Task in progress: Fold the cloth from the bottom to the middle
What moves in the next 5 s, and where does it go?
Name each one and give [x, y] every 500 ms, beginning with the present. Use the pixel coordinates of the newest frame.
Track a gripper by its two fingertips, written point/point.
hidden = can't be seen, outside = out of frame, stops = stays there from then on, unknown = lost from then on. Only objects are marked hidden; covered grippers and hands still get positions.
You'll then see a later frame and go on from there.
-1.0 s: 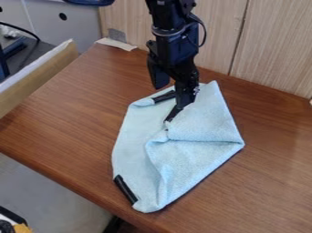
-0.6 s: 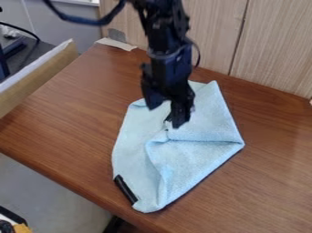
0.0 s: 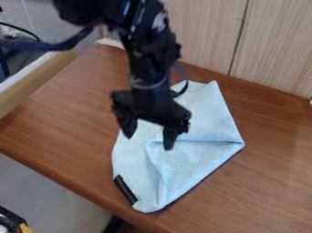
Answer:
light blue cloth: [175, 142] [175, 142] [175, 142] [175, 143] [174, 145] [177, 141] [183, 135] [189, 130] [191, 127] stops
black robot gripper: [129, 138]/[168, 150] [104, 175]/[145, 182] [101, 194]/[140, 198] [113, 192]/[137, 196] [120, 186]/[130, 188] [134, 168]/[142, 169] [159, 147]/[166, 148] [184, 125]/[191, 126] [188, 121]/[197, 124] [182, 121]/[199, 126] [175, 118]/[205, 126]

